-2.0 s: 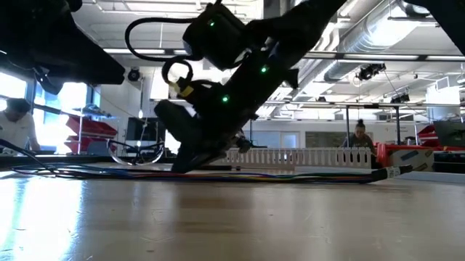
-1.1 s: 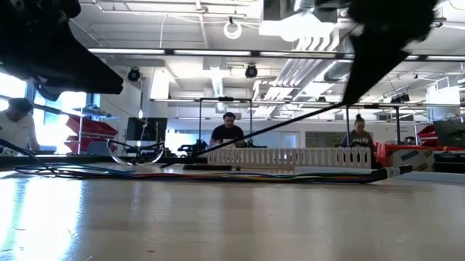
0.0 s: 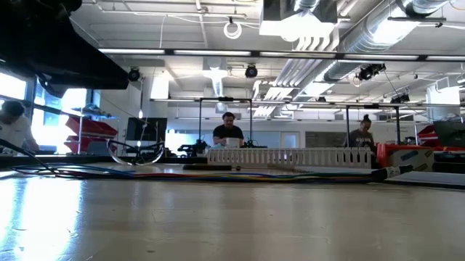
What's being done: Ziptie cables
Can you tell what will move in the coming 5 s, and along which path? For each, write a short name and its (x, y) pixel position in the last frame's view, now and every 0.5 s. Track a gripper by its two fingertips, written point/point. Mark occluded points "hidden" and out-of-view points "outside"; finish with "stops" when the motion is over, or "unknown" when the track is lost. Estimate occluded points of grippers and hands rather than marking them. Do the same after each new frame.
black zip tie: (430, 185) (417, 189) (369, 184) (383, 183) (371, 165) (356, 160) (330, 158) (310, 157) (325, 164) (340, 181) (327, 196)
multicolored cable bundle: (212, 175) (212, 175) (210, 175) (206, 175) (204, 175) (209, 172) (226, 162) (242, 154) (262, 169) (272, 180) (272, 180)
robot's left gripper: (129, 83)/(129, 78) (142, 69)/(142, 64) (146, 88)/(143, 85) (155, 80)/(152, 77) (281, 113)/(284, 119) (311, 182)/(316, 192) (319, 165)/(319, 165) (350, 114)/(350, 114) (352, 122)/(356, 123) (311, 79)/(317, 84) (240, 94)/(243, 99)
robot's right gripper: outside outside (356, 182)/(356, 182) outside (425, 166)/(425, 166) (422, 162)/(422, 162) (417, 160)/(417, 160) (353, 161)/(353, 161) (359, 169)/(359, 169) (373, 178)/(376, 180) (449, 100)/outside

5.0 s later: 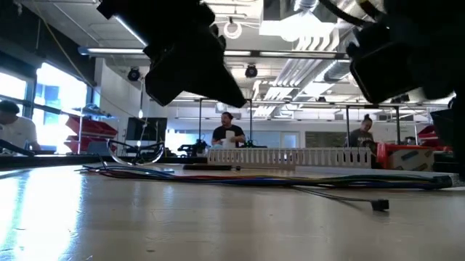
black zip tie: (327, 196) (327, 196) (318, 195) (309, 194) (299, 193) (299, 193) (299, 193) (300, 193) (308, 192) (315, 190) (318, 184)
robot's left gripper: (240, 94)/(243, 99) (198, 119)/(199, 121) (190, 112)/(190, 112) (190, 114)/(190, 114) (198, 102)/(198, 102) (199, 99)/(199, 99) (199, 99)/(199, 99) (199, 100)/(199, 100) (199, 100)/(199, 100) (197, 101)/(198, 101) (204, 89)/(204, 89)
robot's right gripper: (449, 100)/outside (389, 96)/(359, 119) (360, 166)/(356, 167) (348, 209)/(348, 209) (292, 202)/(292, 202) (307, 123)/(307, 123) (377, 163)/(313, 144) (336, 227)/(298, 213) (320, 235)/(318, 234) (256, 145)/(256, 145) (298, 193)/(277, 185)

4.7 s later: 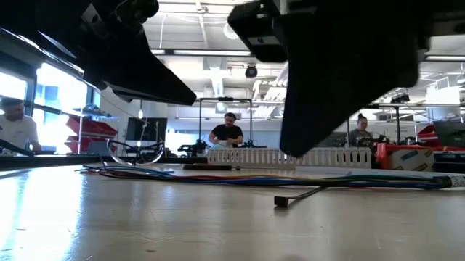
black zip tie: (318, 189) (317, 181) (316, 172) (318, 159) (333, 138) (347, 131) (354, 126) (356, 124) (357, 122) (355, 120) (352, 120)
robot's left gripper: (197, 100)/(198, 100) (204, 88)/(204, 88) (204, 88)/(204, 88) (221, 63)/(221, 63) (334, 84)/(337, 85) (354, 81)/(359, 82) (374, 54)/(380, 49) (371, 58)/(374, 56) (376, 34)/(379, 31) (377, 28)/(380, 25) (377, 28)/(380, 25)
robot's right gripper: (282, 156)/(282, 156) (287, 208)/(258, 195) (274, 225)/(273, 224) (275, 104)/(275, 104) (305, 33)/(305, 33) (326, 31)/(326, 31) (323, 29)/(323, 29) outside outside (389, 79)/(379, 76) (351, 68)/(350, 68)

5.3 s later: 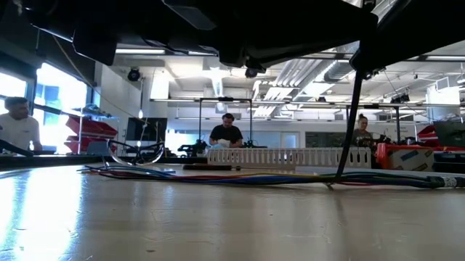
black zip tie: (352, 120) (361, 124) (364, 124) (363, 122) (355, 122) (353, 120) (357, 121) (362, 125) (365, 132) (365, 137) (360, 141)
robot's left gripper: (378, 27)/(379, 27) (378, 29)/(378, 29) (380, 35)/(380, 35) (381, 29)/(381, 29) (382, 27)/(384, 24) (386, 43)/(397, 31) (386, 24)/(386, 24) (383, 50)/(383, 50) (389, 53)/(389, 53) (388, 70)/(388, 70) (381, 85)/(381, 85)
robot's right gripper: (355, 67)/(355, 67) (415, 5)/(415, 5) (446, 78)/(443, 79) (358, 108)/(350, 108) (342, 101)/(342, 101) (337, 95)/(337, 95) (336, 94)/(336, 94) (366, 106)/(352, 108) (463, 62)/(422, 71) (335, 155)/(339, 158) (319, 164)/(327, 176)

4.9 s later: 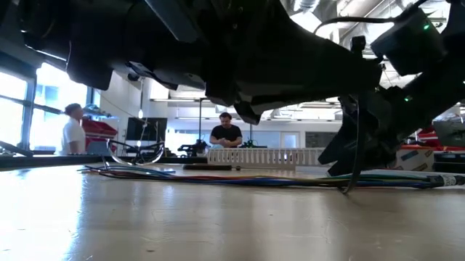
black zip tie: (360, 141) (361, 142) (356, 138) (351, 135) (348, 133) (347, 135) (347, 137) (315, 118) (281, 129) stops
multicolored cable bundle: (274, 181) (274, 181) (273, 180) (272, 179) (273, 179) (276, 179) (278, 178) (287, 173) (286, 183) stops
robot's left gripper: (382, 83)/(382, 83) (381, 85)/(381, 85) (380, 86)/(380, 86) (378, 87)/(378, 87) (380, 81)/(380, 81) (379, 90)/(379, 90) (376, 97)/(376, 97) (306, 67)/(306, 67) (287, 91)/(287, 91) stops
robot's right gripper: (319, 165)/(329, 176) (311, 172)/(318, 184) (317, 181)/(319, 188) (327, 179)/(327, 179) (320, 138)/(320, 138) (319, 136)/(319, 136) (324, 131)/(324, 131) (301, 111)/(301, 111) (266, 127)/(266, 127) (272, 124)/(272, 124) (267, 118)/(267, 118)

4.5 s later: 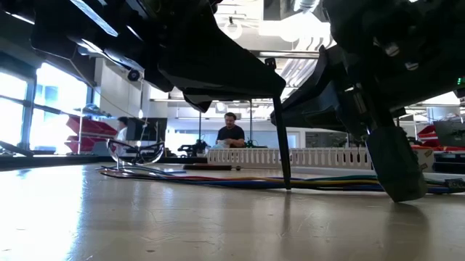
black zip tie: (281, 129) (280, 128) (278, 126) (277, 125) (281, 133) (286, 141) (306, 165) (325, 172) (305, 169) (275, 164) (245, 159)
multicolored cable bundle: (286, 183) (286, 181) (285, 179) (285, 176) (285, 180) (286, 184) (283, 183) (273, 181) (253, 178) (232, 176) (211, 173)
robot's left gripper: (287, 90)/(287, 90) (287, 90)/(287, 90) (289, 90)/(289, 90) (291, 96)/(291, 96) (292, 101)/(292, 101) (296, 124)/(296, 124) (313, 166)/(313, 166) (347, 176)/(347, 176) (283, 169)/(283, 169) (259, 165)/(259, 165) (256, 158)/(256, 158)
robot's right gripper: (272, 124)/(272, 124) (267, 118)/(267, 118) (266, 109)/(266, 109) (258, 94)/(258, 94) (261, 92)/(261, 92) (264, 110)/(258, 90) (385, 172)/(343, 140) (368, 174)/(370, 169) (376, 145)/(385, 142) (295, 121)/(307, 134) (259, 159)/(279, 161)

